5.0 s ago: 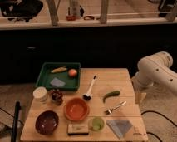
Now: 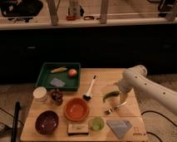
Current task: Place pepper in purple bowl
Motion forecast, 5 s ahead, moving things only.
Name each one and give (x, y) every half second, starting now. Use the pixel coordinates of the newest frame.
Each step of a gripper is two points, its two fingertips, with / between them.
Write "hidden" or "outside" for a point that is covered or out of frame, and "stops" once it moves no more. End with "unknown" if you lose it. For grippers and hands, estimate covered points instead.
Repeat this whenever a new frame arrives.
green chili pepper: (111, 95) (111, 95) (111, 95) (111, 95) (111, 95) (111, 95) (111, 95) (111, 95) (111, 95) (110, 93) (109, 91)
robot's right gripper: (121, 102)/(115, 86) (120, 103)/(114, 87) (120, 103)/(113, 87) (119, 103)/(113, 88) (119, 103)/(113, 88) (120, 103)/(113, 88) (120, 104)/(114, 89) (118, 103)/(111, 88) (115, 99)/(111, 92) (111, 94)/(110, 94) (111, 90)/(110, 89)

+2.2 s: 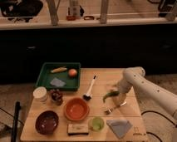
green chili pepper: (111, 95) (111, 95) (111, 95) (111, 95) (111, 94) (109, 92) (106, 92) (101, 94) (95, 97) (89, 99) (84, 102)
robot's right gripper: (120, 104)/(113, 88) (120, 104)/(114, 88) (119, 103)/(112, 88) (117, 102)/(111, 89) (113, 97)/(111, 94) (111, 93)/(111, 92) (110, 88)/(109, 87) (107, 90)/(106, 89) (101, 91)/(100, 90) (95, 93)/(94, 92) (88, 96)/(87, 95)

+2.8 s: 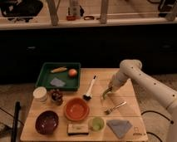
green chili pepper: (109, 91) (103, 93) (97, 96) (92, 98) (86, 101) (80, 103) (74, 106) (69, 108) (63, 111) (57, 113) (51, 116)
robot's right gripper: (111, 90)/(110, 89) (109, 89)/(108, 88) (103, 90)/(102, 89) (96, 92)/(95, 91) (90, 95)/(89, 94) (84, 97)/(84, 96) (77, 100)/(76, 99) (70, 103)/(69, 102) (62, 107)/(61, 107) (56, 110)/(54, 110) (51, 113)/(50, 112)

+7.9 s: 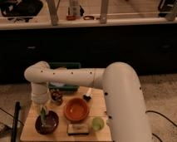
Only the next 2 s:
green chili pepper: (43, 117) (44, 118) (44, 119) (46, 119) (48, 120)
robot's right gripper: (43, 116)/(40, 116) (43, 116)/(41, 116) (49, 116)/(34, 118) (53, 116)/(29, 118) (53, 117)/(29, 120)

